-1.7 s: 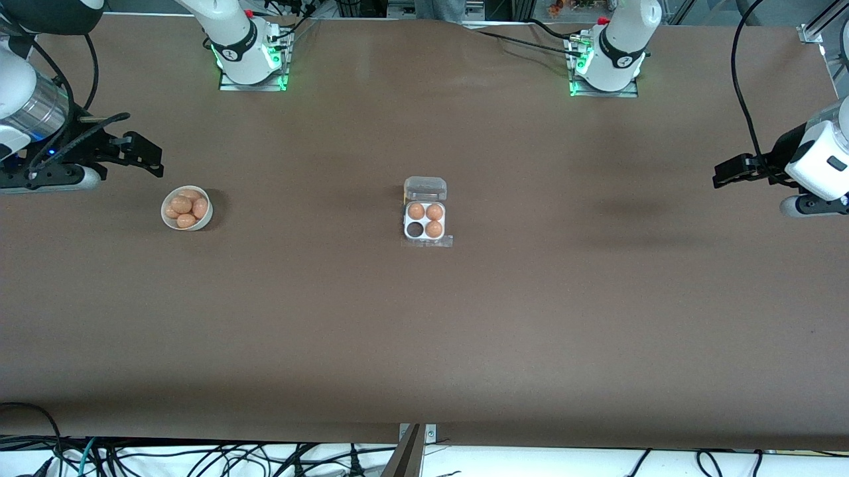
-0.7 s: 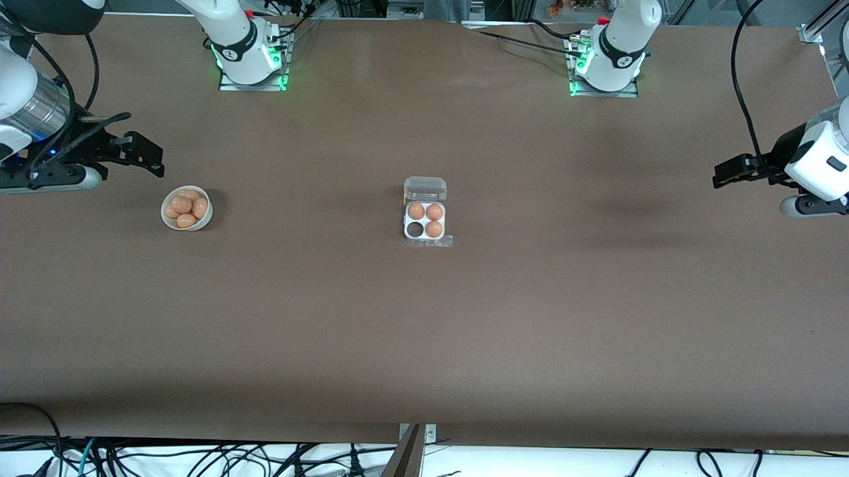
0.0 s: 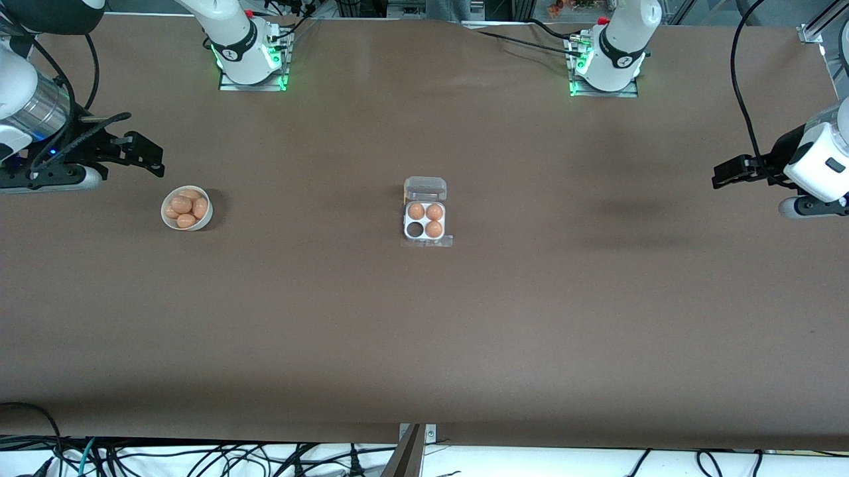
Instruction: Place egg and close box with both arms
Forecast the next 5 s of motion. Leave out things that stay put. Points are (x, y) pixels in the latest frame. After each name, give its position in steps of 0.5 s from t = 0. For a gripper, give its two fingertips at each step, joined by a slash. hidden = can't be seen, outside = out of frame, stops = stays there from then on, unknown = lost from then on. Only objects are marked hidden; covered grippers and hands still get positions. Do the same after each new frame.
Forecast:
robot's right gripper: (108, 175)/(160, 173) (108, 175)/(160, 173) (109, 175)/(160, 173) (129, 196)/(175, 195) (142, 217)/(181, 216) (161, 211)/(197, 209) (160, 206)/(196, 203) (165, 206)/(195, 203) (169, 208)/(196, 205) stops

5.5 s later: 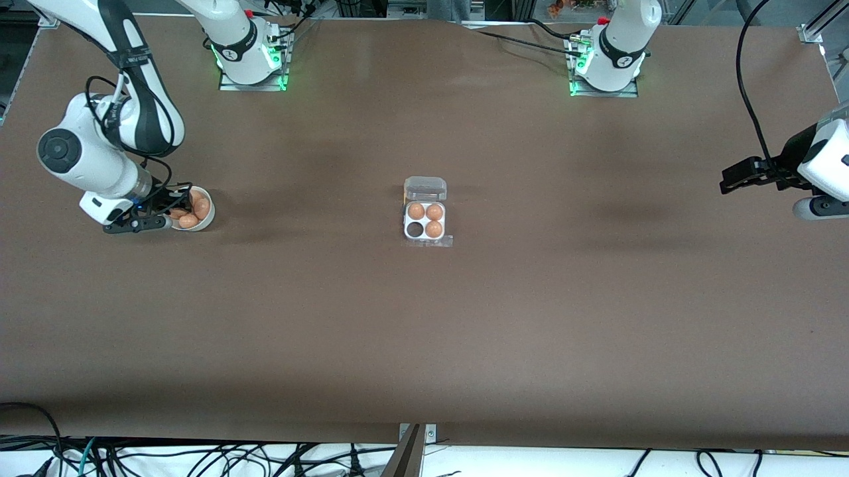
brown egg: (179, 204) (232, 205) (269, 205) hidden hidden hidden hidden (415, 228) stops
robot's left gripper: (724, 188)/(776, 184) (725, 188)/(777, 184) (725, 188)/(777, 184) (725, 188)/(777, 184) (725, 188)/(777, 184) (725, 188)/(777, 184) (726, 188)/(778, 184) (727, 188)/(779, 184) (728, 188)/(780, 184) (713, 186)/(764, 183) (641, 173)/(672, 171)
robot's right gripper: (169, 211)/(187, 209) (184, 215)/(204, 213) (277, 212)/(297, 212) (363, 217)/(382, 219) (394, 222)/(412, 224) (407, 223)/(424, 225) (407, 225)/(424, 227) (404, 226)/(429, 228) (402, 229)/(437, 232) (388, 243)/(423, 246) (357, 254)/(394, 257)

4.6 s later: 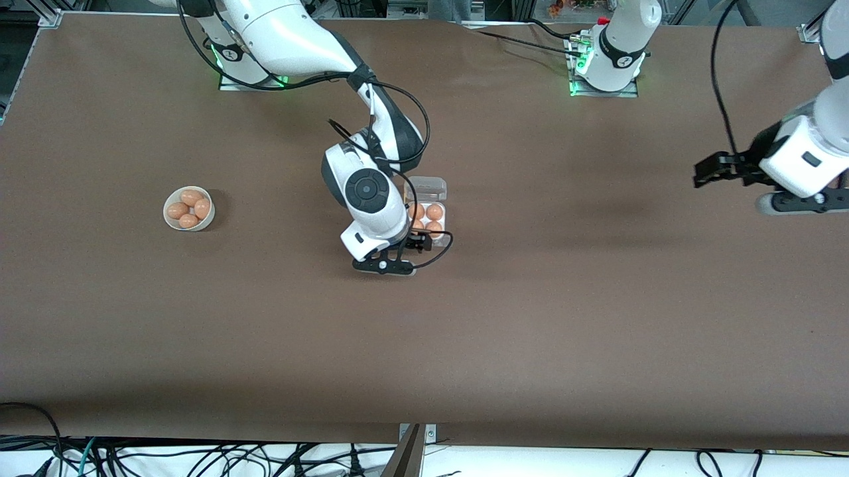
robot's left gripper: (698, 182)/(744, 180) (624, 170)/(651, 169) (556, 148)/(566, 149) (500, 147)/(506, 147) (457, 153)/(460, 153) (436, 148)/(438, 148) (431, 148)/(432, 148) (430, 166)/(430, 166) (433, 197)/(433, 197) (468, 213)/(474, 212) (511, 233)/(532, 228)
robot's right gripper: (382, 246)/(418, 249) (348, 256)/(386, 259) (294, 266)/(334, 271) (210, 237)/(254, 244) (134, 199)/(180, 204) (125, 190)/(172, 191) (102, 191)/(151, 193) (87, 173)/(138, 176) (92, 172)/(143, 172) stops

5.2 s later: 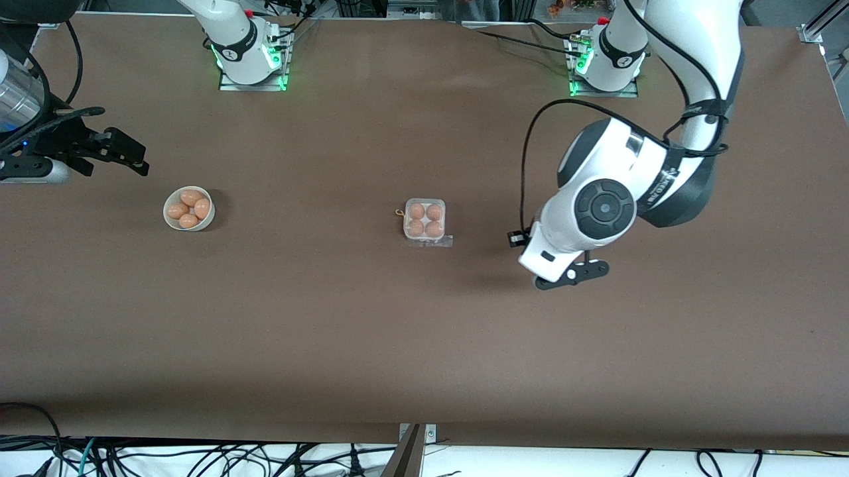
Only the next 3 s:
robot's left gripper: (524, 240)/(548, 234) (575, 253)/(614, 249) (654, 238)/(701, 234) (706, 219)/(756, 212) (711, 213)/(760, 206) (706, 205)/(758, 204) (726, 200)/(780, 199)

